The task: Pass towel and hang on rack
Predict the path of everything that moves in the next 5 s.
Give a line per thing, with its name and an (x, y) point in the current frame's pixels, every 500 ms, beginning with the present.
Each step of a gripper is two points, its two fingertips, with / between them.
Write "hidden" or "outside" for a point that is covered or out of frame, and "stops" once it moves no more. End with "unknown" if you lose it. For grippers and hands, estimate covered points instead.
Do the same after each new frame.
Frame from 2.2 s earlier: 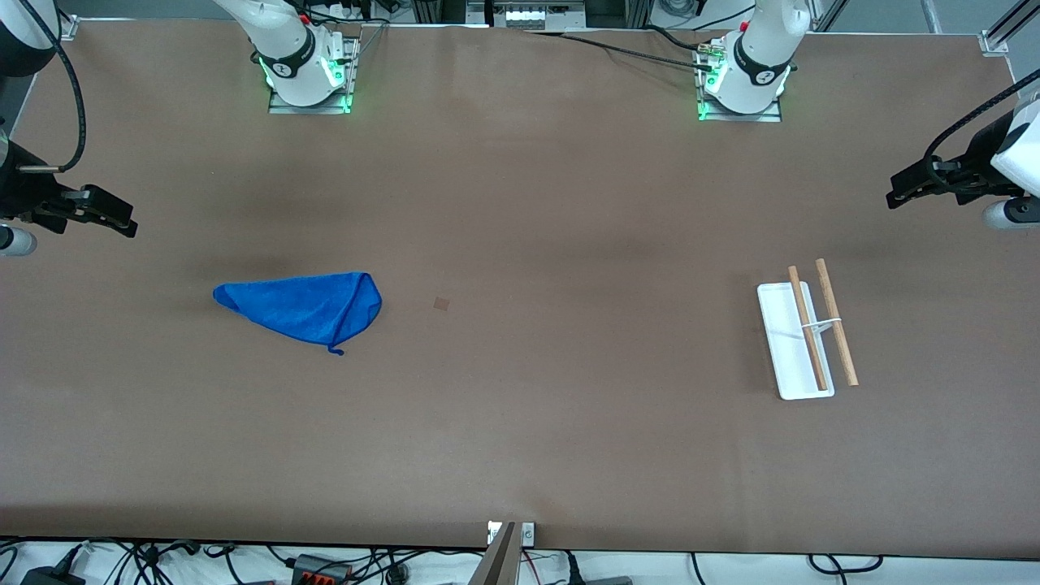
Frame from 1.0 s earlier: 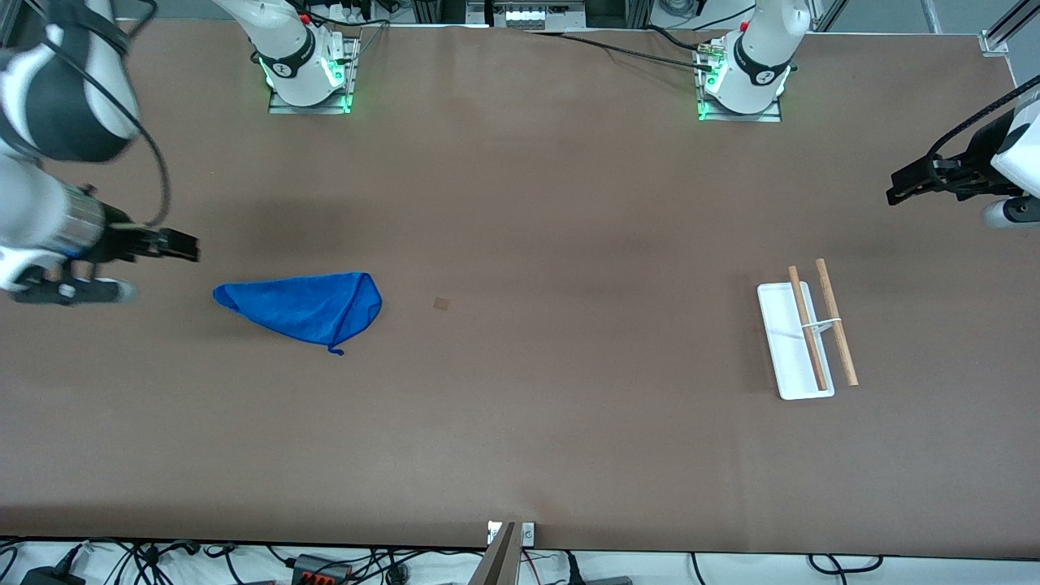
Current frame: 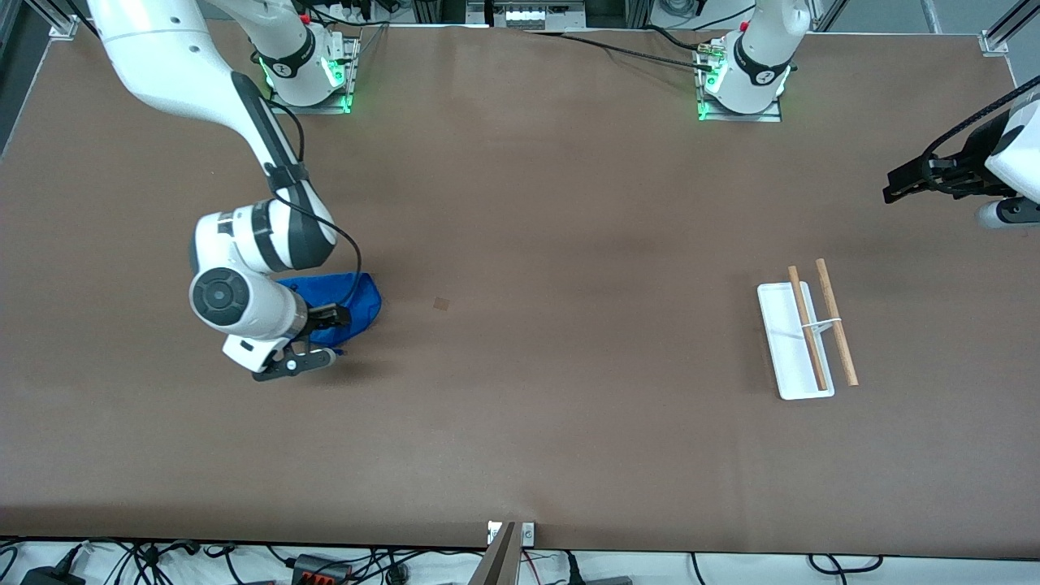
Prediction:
blue towel: (306, 307) (306, 307) (306, 307) (306, 307) (307, 307) (326, 323) (358, 353) (510, 282) (590, 258) (627, 249) (630, 242)
robot's left gripper: (887, 197)/(950, 194) (886, 197)/(949, 194) (885, 197)/(947, 194) (884, 196)/(947, 194) (884, 196)/(946, 194) (884, 196)/(947, 194) (884, 196)/(946, 193) (875, 204)/(936, 201) (868, 201)/(927, 198) (833, 208)/(882, 235) (768, 232)/(782, 284)
robot's right gripper: (294, 334)/(339, 324) (304, 332)/(342, 323) (309, 328)/(342, 321) (318, 328)/(341, 323) (329, 326)/(335, 325) (329, 342)/(330, 342) (358, 321)/(359, 321) (481, 251)/(482, 250) (598, 199)/(599, 199) (643, 196)/(644, 196) (649, 191)/(650, 191)

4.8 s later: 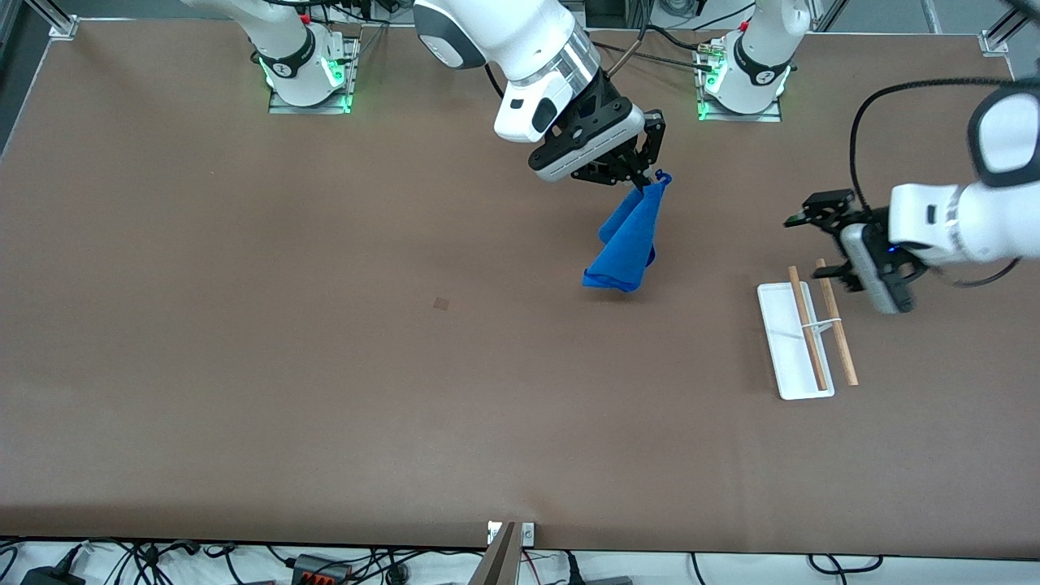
blue towel: (629, 242) (632, 242) (630, 242) (630, 242) (625, 242) (621, 238) (622, 238) (639, 259) (694, 273) (771, 290) (814, 302)
robot's left gripper: (789, 224)/(816, 270) (740, 243)/(738, 296) (698, 241)/(688, 290) (671, 236)/(661, 284) (647, 234)/(637, 279) (622, 237)/(615, 265) (620, 252)/(619, 254) (636, 259)/(635, 261) (697, 262)/(697, 265) (782, 272)/(782, 275) (831, 278)/(831, 281)
robot's right gripper: (649, 191)/(650, 191) (649, 192)/(650, 191) (648, 192)/(649, 192) (648, 193)/(649, 192) (648, 193)/(649, 193) (648, 194)/(649, 193) (647, 195)/(648, 194) (598, 233)/(633, 219) (444, 287)/(501, 277) (297, 325)/(354, 325) (185, 322)/(246, 327)

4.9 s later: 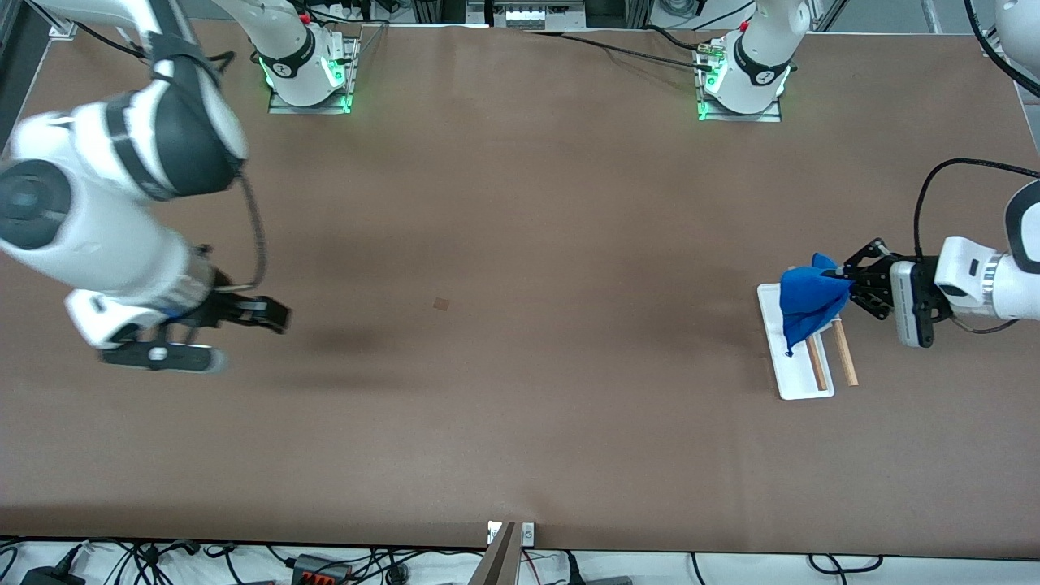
blue towel: (811, 299) (824, 311) (833, 321) (834, 327) (836, 332) stops
robot's left gripper: (822, 276)/(823, 278) (853, 284)/(854, 287) (853, 302)/(853, 304) (856, 311)/(857, 313) (858, 317)/(858, 321) (867, 300)/(874, 336) (874, 290)/(881, 337) (882, 283)/(889, 331) (887, 277)/(900, 323) (895, 259)/(916, 301) (904, 247)/(937, 281)
robot's right gripper: (218, 322)/(278, 328) (98, 300)/(159, 312) (54, 278)/(120, 284) (75, 241)/(138, 246) (73, 228)/(137, 230) (73, 223)/(138, 225) stops

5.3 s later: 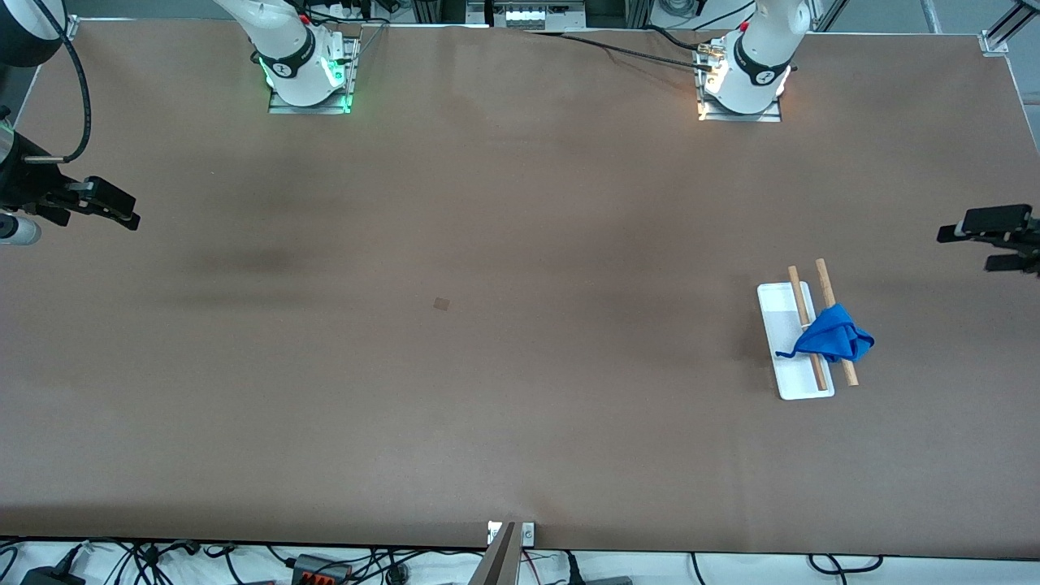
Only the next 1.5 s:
robot's left gripper: (940, 235)/(984, 262) (921, 216)/(980, 226) (907, 193)/(969, 195) (896, 191)/(960, 190)

